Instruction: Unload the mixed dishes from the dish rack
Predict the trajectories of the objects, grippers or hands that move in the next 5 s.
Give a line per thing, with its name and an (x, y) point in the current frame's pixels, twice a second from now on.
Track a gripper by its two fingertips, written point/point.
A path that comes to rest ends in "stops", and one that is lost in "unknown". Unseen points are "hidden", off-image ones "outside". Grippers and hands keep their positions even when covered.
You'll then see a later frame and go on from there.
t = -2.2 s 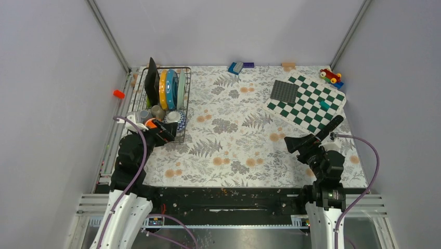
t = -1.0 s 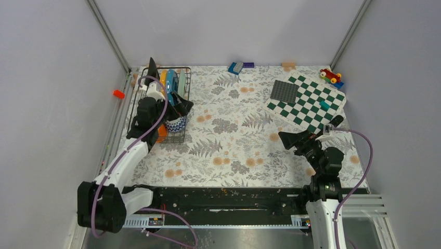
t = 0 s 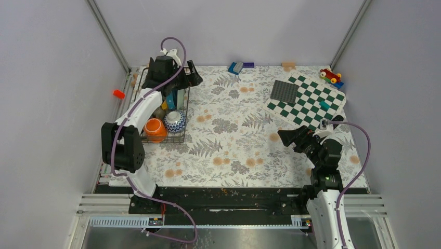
pale green flower plate: (181, 89) (181, 89) (181, 89) (181, 89) (181, 89) (181, 89) (181, 89) (181, 89) (181, 88) (180, 84) (184, 76)
robot's left gripper: (185, 83)/(202, 79) (184, 80)/(201, 77) (178, 75)/(197, 73) (177, 80)/(195, 78) (181, 88)/(196, 86) (184, 91)/(193, 89) (184, 91)/(190, 90) (184, 90)/(189, 89) (183, 88)/(186, 88) (182, 83)/(185, 82) (184, 76)/(187, 75)

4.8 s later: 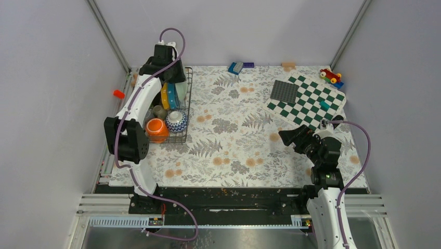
pale green flower plate: (181, 82) (193, 73) (234, 107) (251, 123) (255, 120) (259, 121) (269, 128) (285, 143) (292, 151) (290, 152) (288, 153)
robot's left gripper: (183, 79)/(186, 78) (196, 71)/(199, 72) (231, 116)/(231, 119) (247, 128)/(247, 130) (251, 125)/(250, 127) (244, 121)/(243, 140) (215, 103)/(235, 126) (186, 116)/(210, 115) (177, 122)/(199, 117) stops
robot's right gripper: (280, 132)/(292, 137) (279, 131)/(290, 136) (283, 116)/(289, 125) (276, 119)/(281, 131) (269, 129)/(269, 129) (272, 130)/(273, 130) (278, 139)/(278, 139) (294, 153)/(295, 153) (300, 163)/(300, 163) (293, 164)/(298, 171) (292, 161)/(303, 177)

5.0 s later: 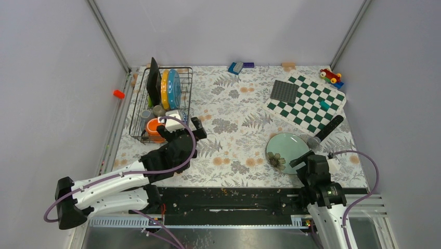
robot's left gripper: (177, 125)/(199, 120) (175, 121)/(196, 117) (165, 89)/(186, 86) (170, 84)/(189, 82) (167, 83)/(185, 81) (167, 83)/(186, 81) (170, 84)/(188, 82) (172, 84)/(182, 84) (173, 85)/(177, 85) stops
robot's right gripper: (292, 161)/(303, 177) (301, 148)/(312, 164) (291, 139)/(300, 153) (286, 139)/(296, 152) stops

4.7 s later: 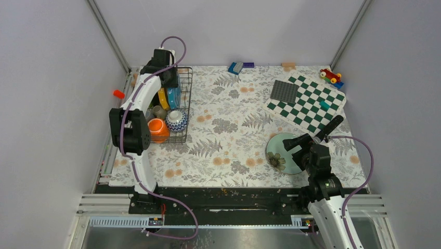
blue polka-dot plate: (173, 87) (171, 82) (171, 77) (178, 73) (206, 94) (232, 116) (242, 124) (247, 128) (247, 131) stops
robot's left gripper: (172, 85)/(177, 85) (170, 78)/(175, 78) (172, 71)/(176, 72) (177, 65)/(181, 65) (217, 96)/(220, 100) (232, 126)/(232, 129) (244, 130)/(243, 133) (248, 138)/(247, 140) (249, 141)/(247, 143) (249, 142)/(248, 144) (252, 139)/(252, 143)
robot's right gripper: (284, 140)/(294, 153) (284, 140)/(294, 153) (284, 140)/(294, 153) (285, 139)/(295, 152) (286, 139)/(296, 151) (271, 131)/(279, 143) (267, 126)/(271, 137) (265, 130)/(270, 138) (266, 134)/(268, 137) (262, 135)/(264, 138) (261, 133)/(262, 135)

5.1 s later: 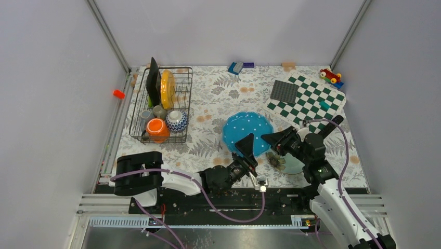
blue polka-dot plate: (248, 135) (251, 131) (263, 131) (283, 143) (291, 152) stops
robot's left gripper: (254, 134)/(254, 144) (255, 133)/(256, 150) (261, 140)/(266, 170) (216, 105)/(240, 113) (190, 125)/(211, 124) (191, 125)/(212, 124) (192, 125)/(213, 124) (192, 127)/(214, 126) (189, 128)/(211, 126) (176, 117)/(197, 114) (160, 84)/(180, 80)
robot's right gripper: (262, 135)/(263, 138) (266, 132)/(267, 135) (275, 131)/(276, 133) (294, 146)/(297, 149) (302, 156)/(305, 159) (301, 155)/(304, 159) (299, 162)/(305, 169) (295, 158)/(305, 169) (293, 154)/(305, 167) (303, 149)/(315, 165) (281, 144)/(297, 154)

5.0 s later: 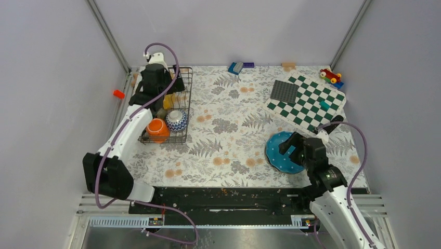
yellow polka-dot plate: (167, 89) (167, 89) (167, 89) (167, 89) (167, 89) (167, 87) (167, 78) (191, 94) (221, 116) (244, 128) (250, 126)
robot's left gripper: (160, 85)/(181, 81) (158, 89)/(177, 86) (160, 91)/(176, 89) (165, 89)/(170, 89) (166, 89)/(171, 89) (167, 88)/(171, 88) (168, 78)/(172, 78) (195, 75)/(199, 78) (219, 123)/(220, 127) (242, 133)/(241, 136) (249, 132)/(248, 134)
robot's right gripper: (280, 145)/(296, 154) (276, 146)/(292, 153) (276, 146)/(292, 153) (276, 146)/(292, 153) (276, 145)/(292, 152) (276, 145)/(292, 152) (276, 145)/(292, 152) (277, 146)/(293, 154) (272, 136)/(285, 145) (264, 129)/(270, 140) (262, 135)/(263, 137)

